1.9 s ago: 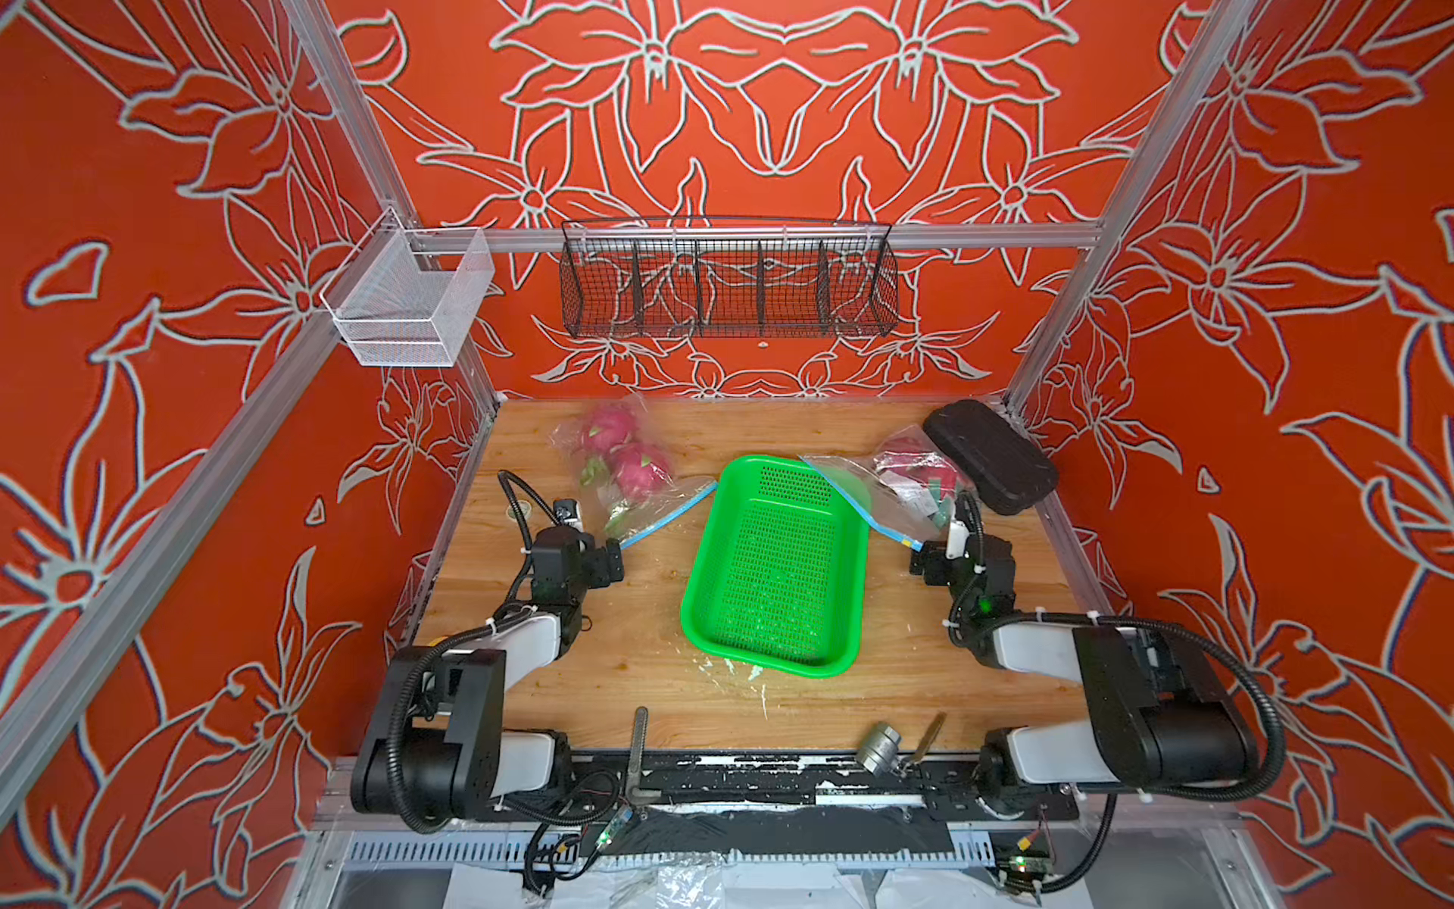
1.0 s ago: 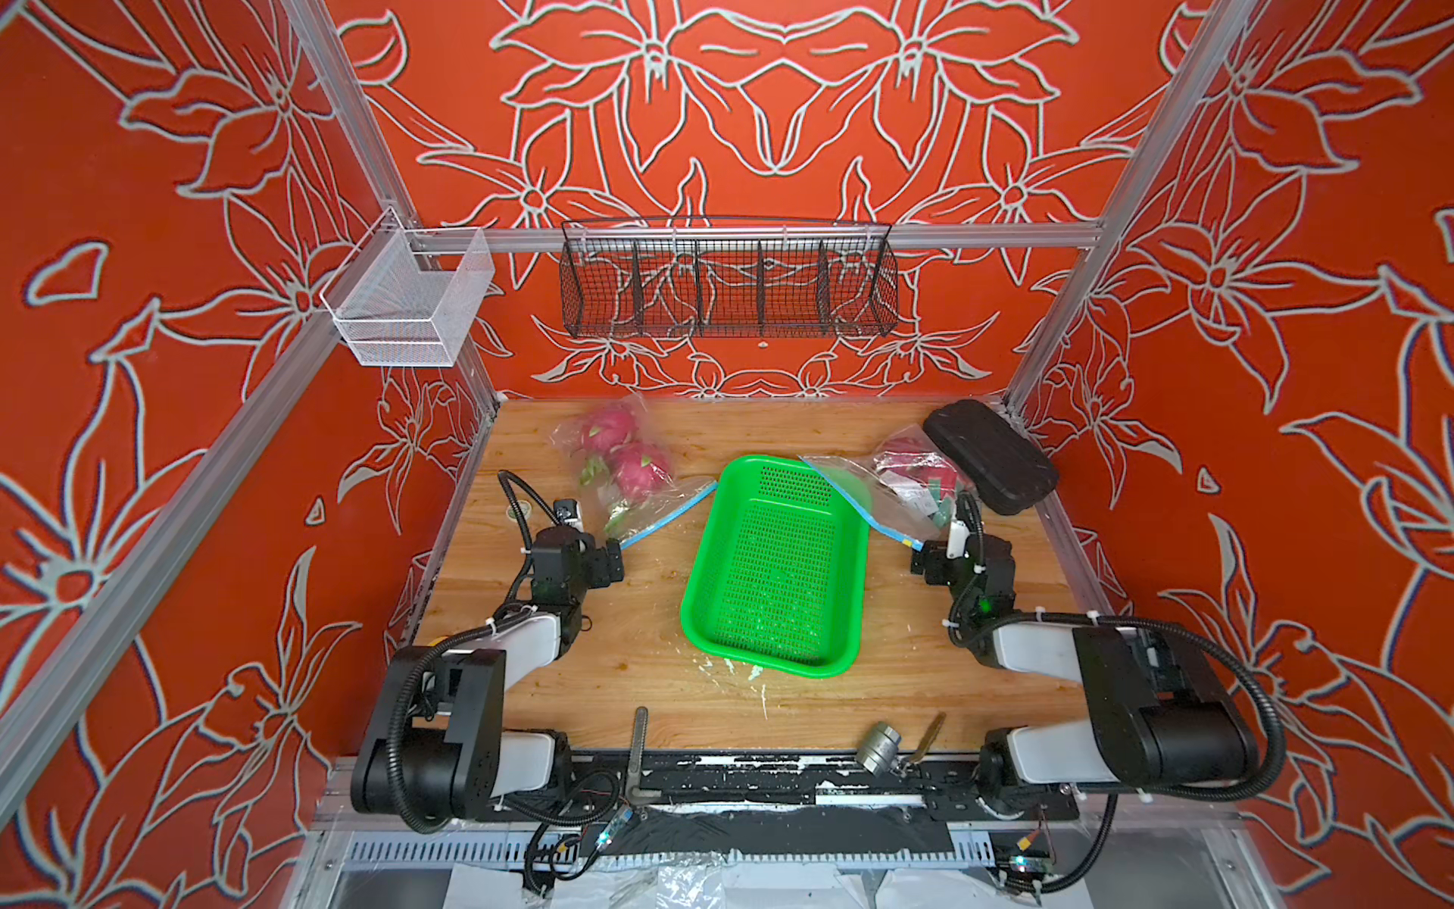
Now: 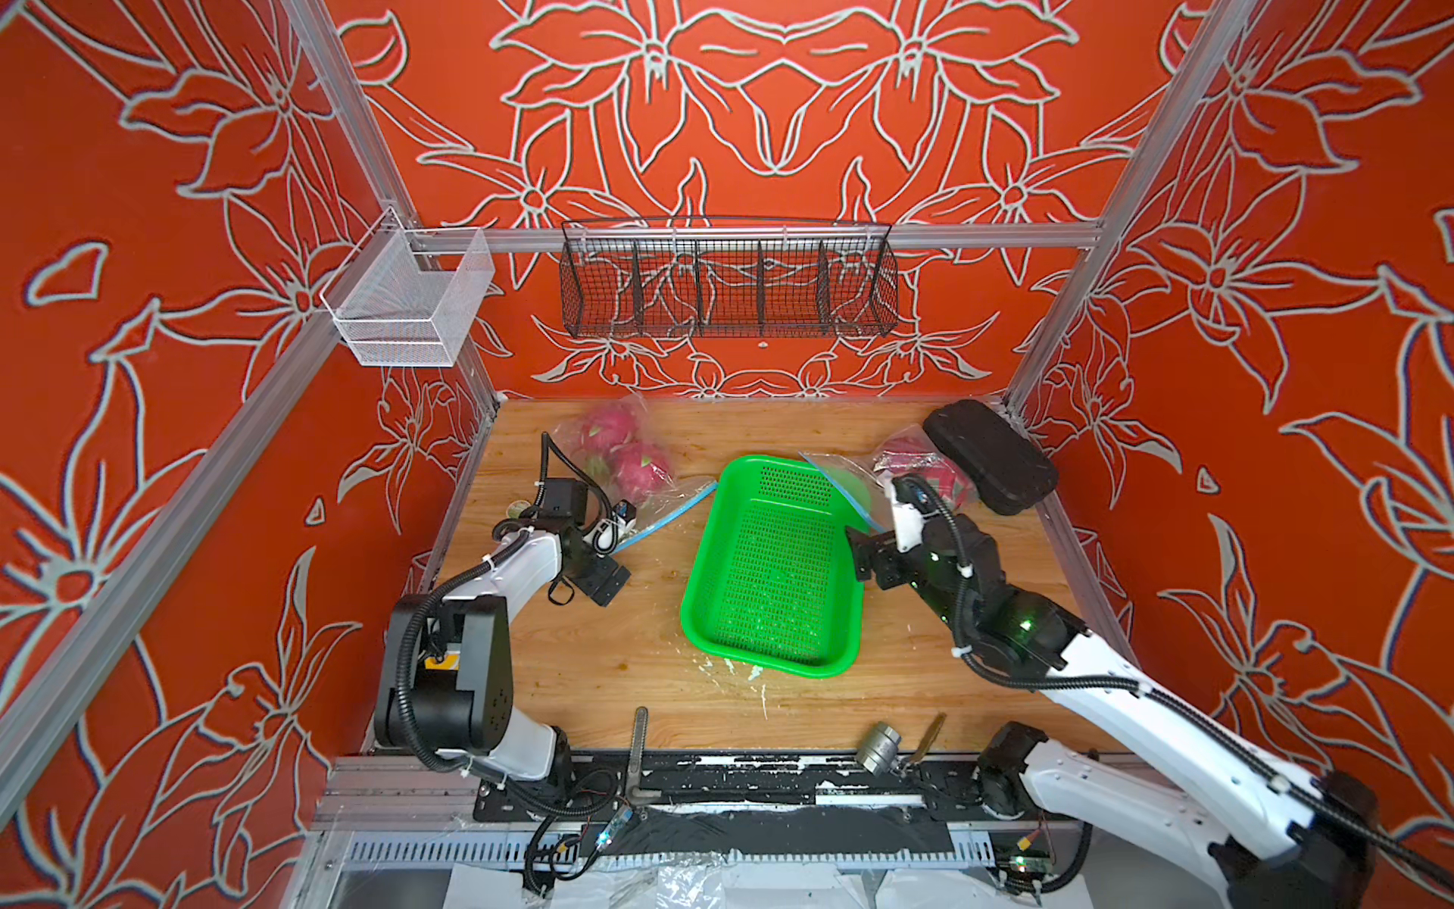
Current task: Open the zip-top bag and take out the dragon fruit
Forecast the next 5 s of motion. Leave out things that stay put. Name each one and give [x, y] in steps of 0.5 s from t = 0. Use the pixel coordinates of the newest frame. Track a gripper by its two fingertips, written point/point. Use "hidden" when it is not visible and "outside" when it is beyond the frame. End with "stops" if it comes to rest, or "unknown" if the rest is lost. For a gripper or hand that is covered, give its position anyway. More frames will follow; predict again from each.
clear zip-top bag with dragon fruit: [629, 468] [629, 468] [629, 466] [613, 477] [609, 486] [606, 491] [607, 507] [615, 521] [625, 526] stops
left gripper: [609, 536]/[620, 545] [611, 537]/[620, 544] [611, 529]/[618, 534] [600, 509]/[604, 514] [588, 511]/[593, 516] [587, 515]/[591, 519] [581, 514]/[585, 519] [582, 517]/[586, 521] [589, 523]/[594, 528] [591, 534]/[597, 540] [582, 534]/[616, 547]
right gripper: [845, 527]/[857, 543] [778, 532]/[790, 550] [736, 545]/[752, 561] [686, 489]/[672, 557] [657, 527]/[643, 589] [632, 517]/[627, 554] [617, 505]/[617, 524] [639, 495]/[630, 532] [653, 506]/[634, 544] [651, 513]/[634, 540] [652, 512]/[652, 522]

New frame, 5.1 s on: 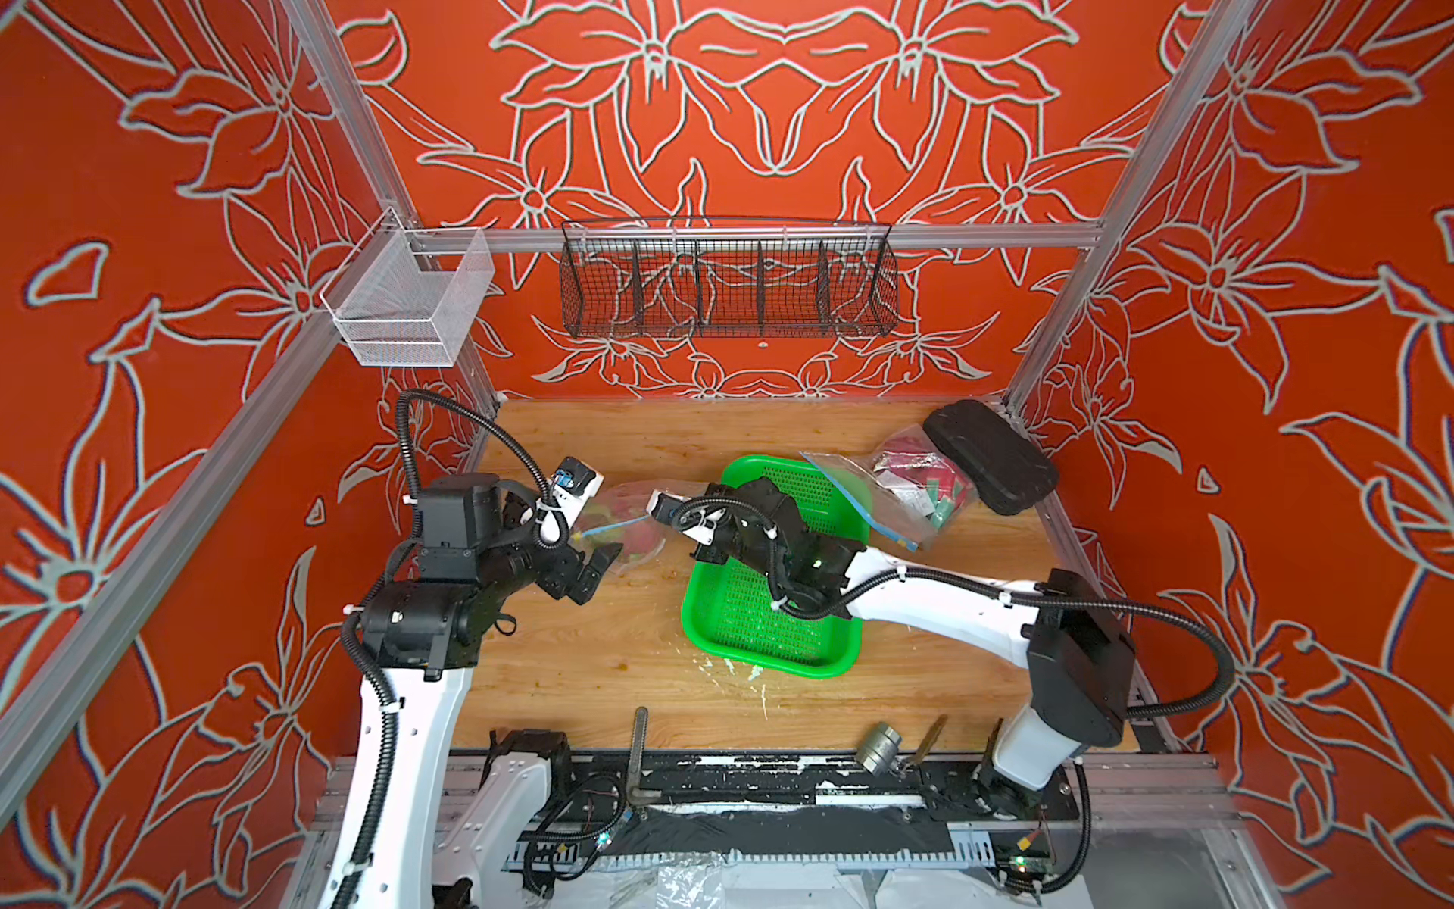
clear zip-top bag with dragon fruit: [627, 525] [642, 533] [647, 538] [652, 541] [652, 545] stops
left gripper: [579, 534]/[620, 548] [596, 549]/[615, 580] [605, 543]/[613, 555] [611, 550]/[616, 557] stops
right gripper: [652, 511]/[657, 518] [679, 509]/[683, 516] [695, 509]/[699, 516] [702, 516]/[706, 523] [666, 536]/[654, 564] [638, 539]/[634, 554] [643, 537]/[644, 548] [641, 532]/[643, 551] [632, 531]/[633, 552] [626, 537]/[627, 549] [625, 542]/[627, 549]

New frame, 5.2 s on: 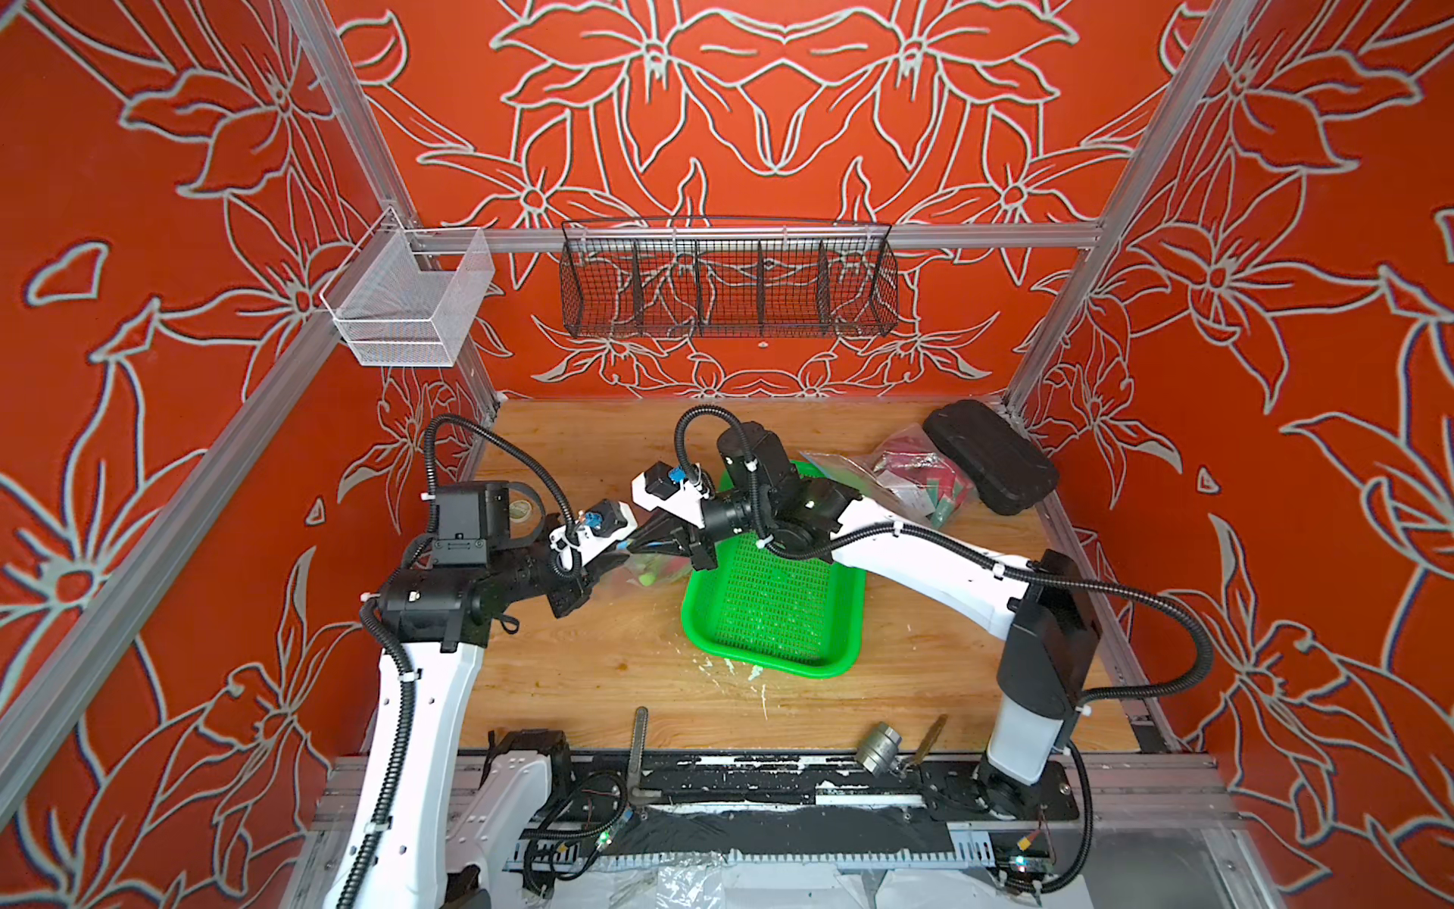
left gripper: [625, 548]/[629, 554] [612, 534]/[623, 545] [598, 521]/[616, 536] [602, 517]/[618, 530] [618, 519]/[626, 528] [623, 519]/[628, 526] [620, 517]/[625, 524] [618, 516]/[622, 523] [598, 510]/[606, 521] [587, 503]/[597, 515] [619, 503]/[624, 510]
right gripper: [625, 543]/[627, 550] [636, 530]/[639, 537] [647, 517]/[652, 523] [647, 515]/[650, 522] [637, 520]/[640, 527] [630, 520]/[634, 529] [625, 515]/[632, 529] [621, 512]/[628, 528] [632, 513]/[636, 520] [640, 506]/[645, 513] [623, 502]/[628, 509]

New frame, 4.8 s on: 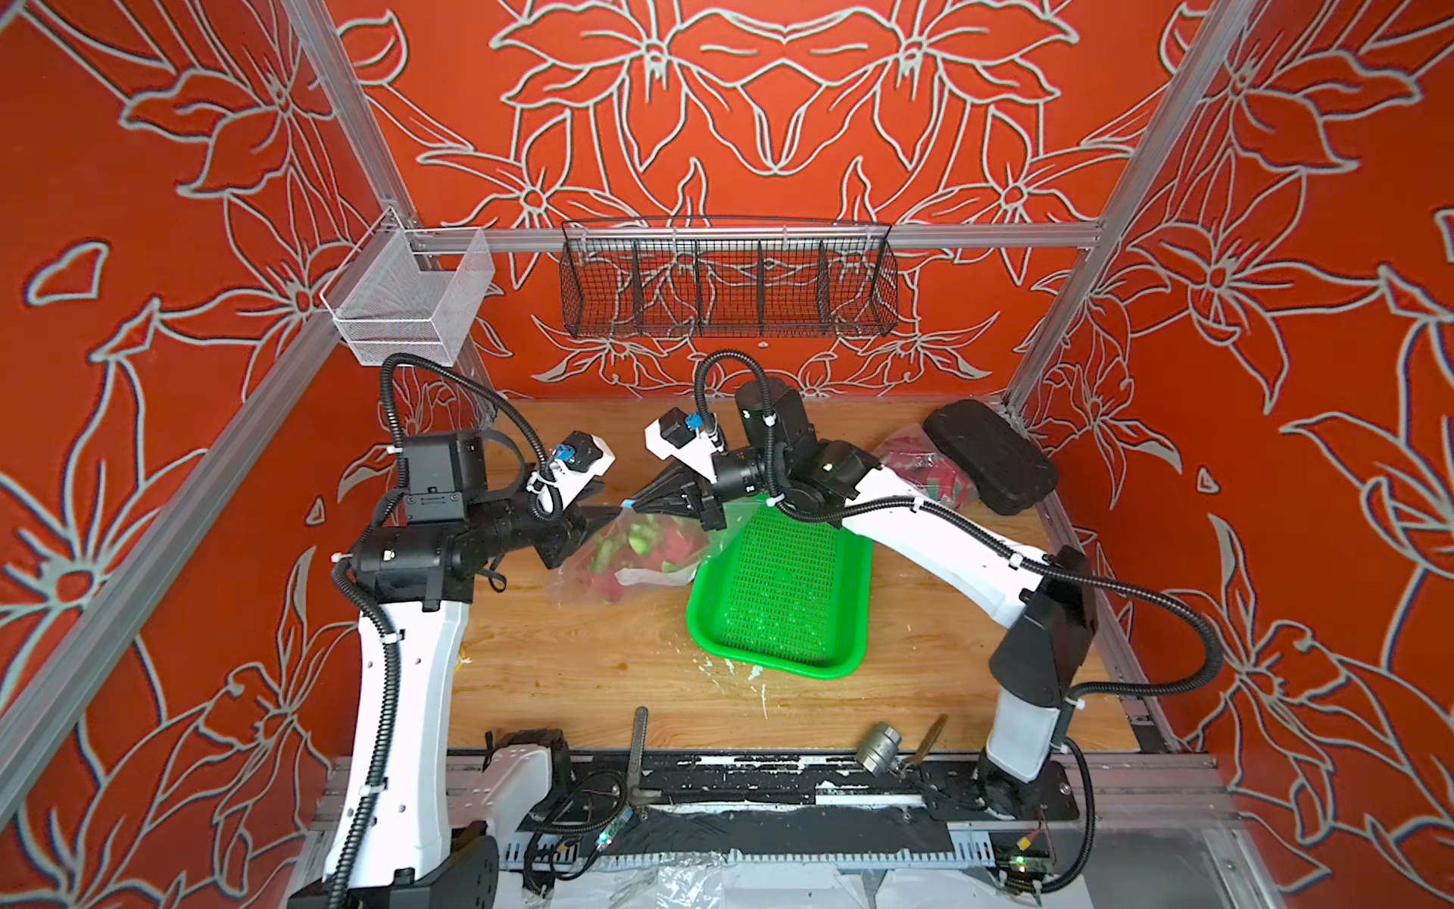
clear zip-top bag with dragon fruit: [641, 552] [643, 554] [642, 554] [639, 553] [633, 541] [630, 506] [634, 489] [647, 545] [645, 548] [643, 550] [642, 564]
left gripper: [616, 504]/[620, 511] [622, 503]/[627, 510] [623, 504]/[628, 511] [618, 499]/[623, 506] [588, 470]/[593, 477] [570, 428]/[575, 435] [576, 430]/[580, 437] [602, 525]/[607, 532] [602, 534]/[607, 541] [604, 541]/[609, 548] [613, 557]/[618, 563]
right gripper: [629, 502]/[634, 509] [619, 502]/[623, 509] [624, 503]/[629, 510] [639, 504]/[643, 511] [678, 503]/[682, 510] [722, 493]/[724, 500] [726, 484]/[728, 493] [709, 541]/[711, 548] [693, 561]/[697, 568] [682, 554]/[686, 561] [690, 580]/[690, 590]

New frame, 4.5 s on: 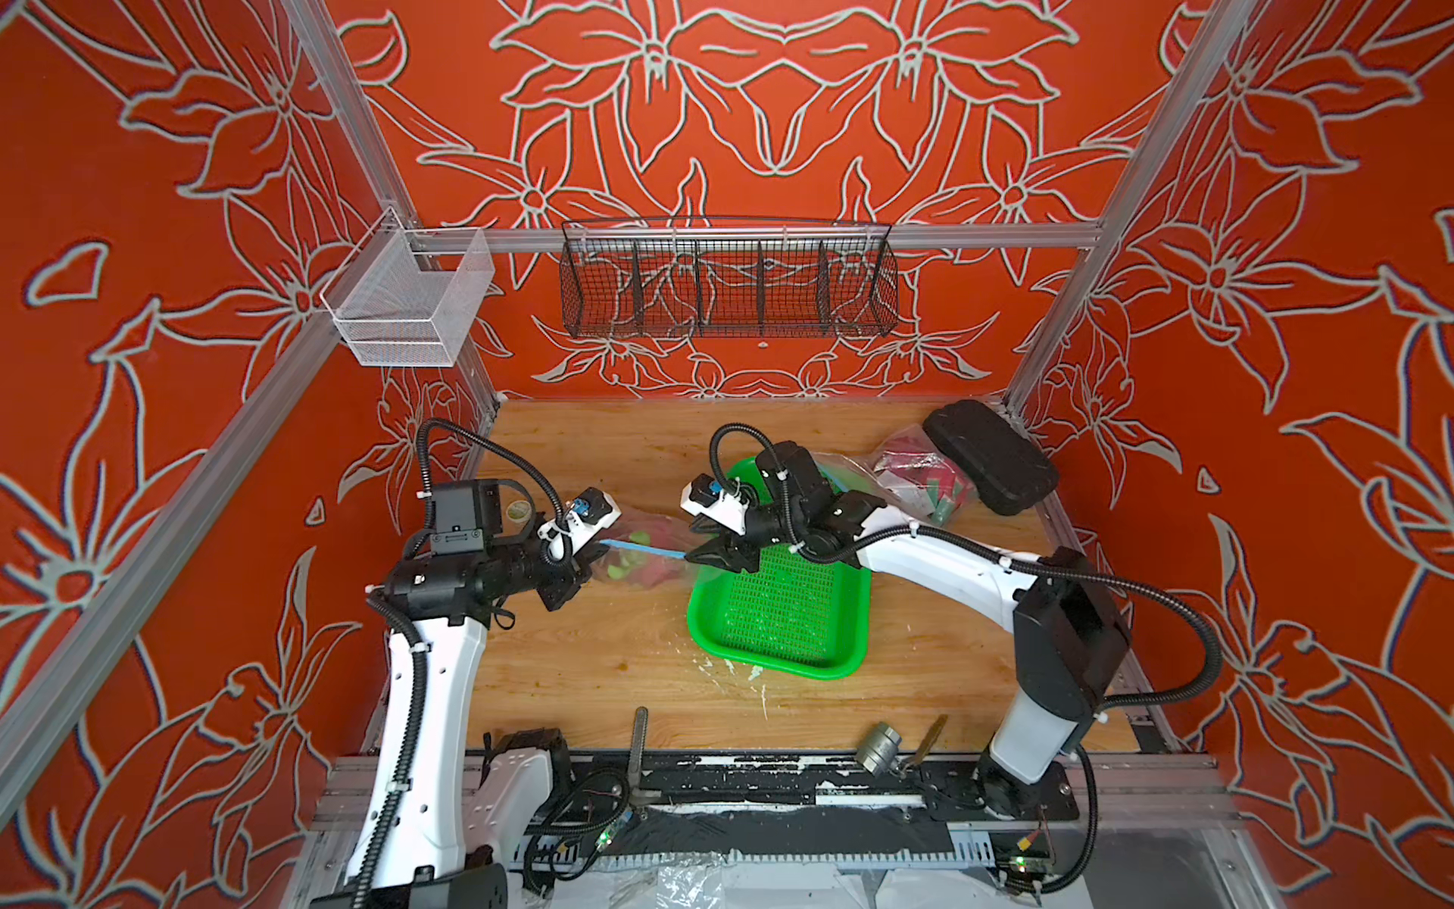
clear zip-top bag with dragon fruit: [643, 550] [642, 564] [641, 579] [641, 593] [641, 593] [619, 599] [608, 601] [611, 596] [613, 614] stops
left gripper: [604, 541]/[609, 548] [613, 557]/[618, 563] [621, 573]/[627, 578] [629, 589]/[636, 593] [632, 552]/[638, 561] [623, 554]/[630, 563] [609, 549]/[616, 558] [588, 537]/[595, 546] [618, 552]/[625, 561] [631, 600]/[638, 615] [618, 590]/[625, 601]
right gripper: [682, 554]/[686, 561] [690, 580]/[690, 590] [698, 606]/[694, 619] [706, 632]/[697, 648] [654, 618]/[643, 634] [647, 604]/[644, 618] [646, 596]/[647, 608] [655, 597]/[653, 607] [655, 610]/[652, 619] [652, 615]/[650, 624] [646, 601]/[644, 610]

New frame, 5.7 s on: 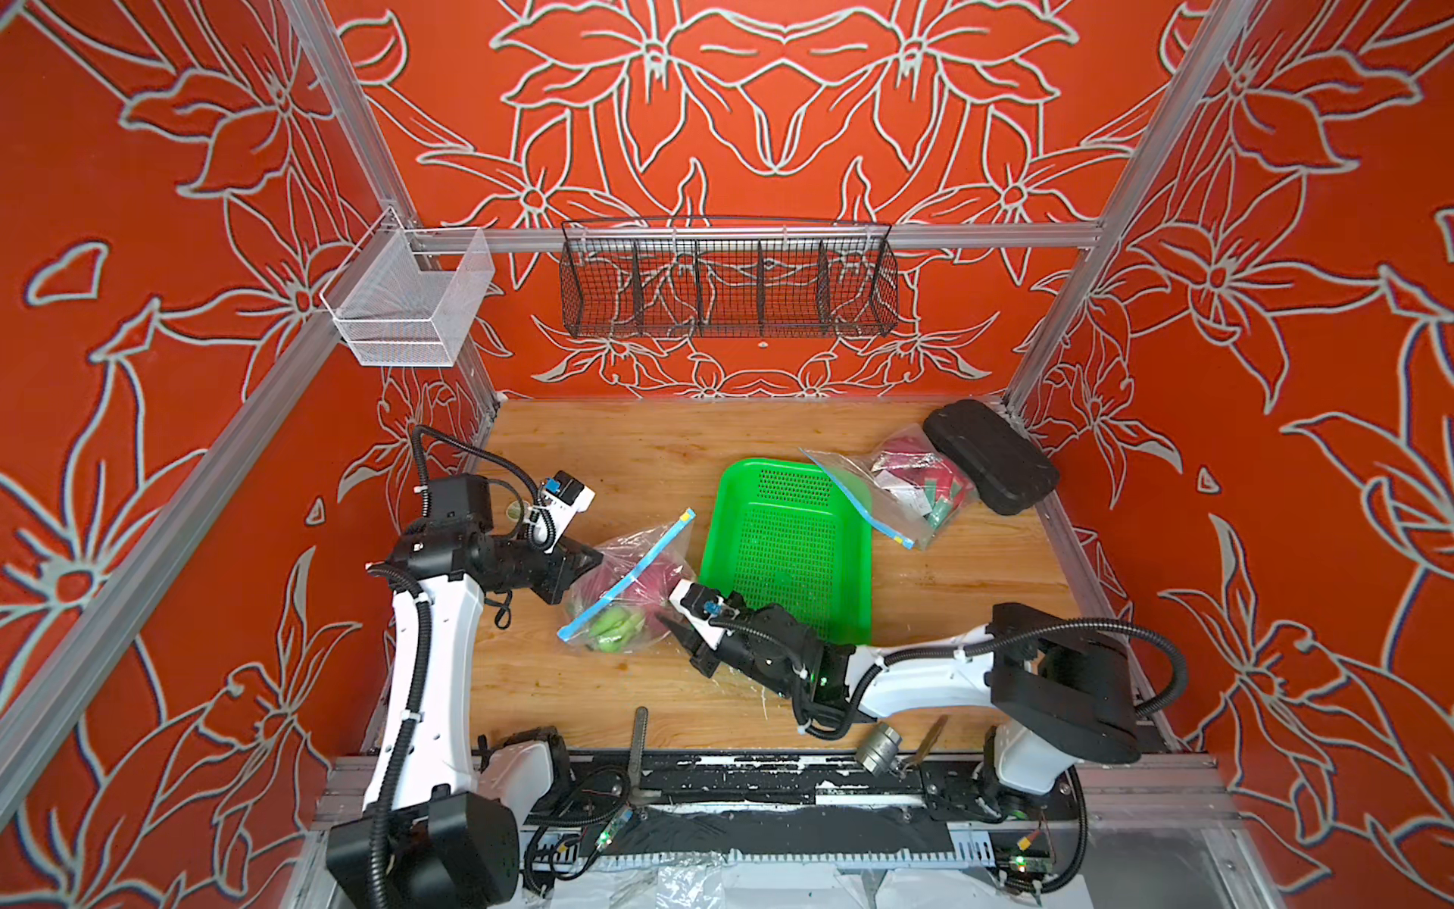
clear zip-top bag with dragon fruit: [622, 591] [620, 593] [614, 598] [619, 608] [631, 620] [632, 631] [630, 641] [622, 643] [605, 630] stops
left gripper: [595, 552]/[602, 561] [600, 557]/[607, 566] [601, 558]/[608, 567] [598, 556]/[604, 566] [590, 551]/[595, 562] [598, 566]/[603, 576] [609, 586]/[615, 595] [609, 595]/[616, 604] [593, 590]/[600, 597] stops
right gripper: [663, 607]/[659, 616] [654, 591]/[638, 623] [630, 578]/[630, 598] [639, 592]/[642, 607] [669, 623]/[665, 637] [666, 629]/[661, 642] [654, 629]/[650, 641] [647, 623]/[643, 634] [646, 606]/[643, 619] [644, 600]/[642, 614] [640, 611]/[638, 625]

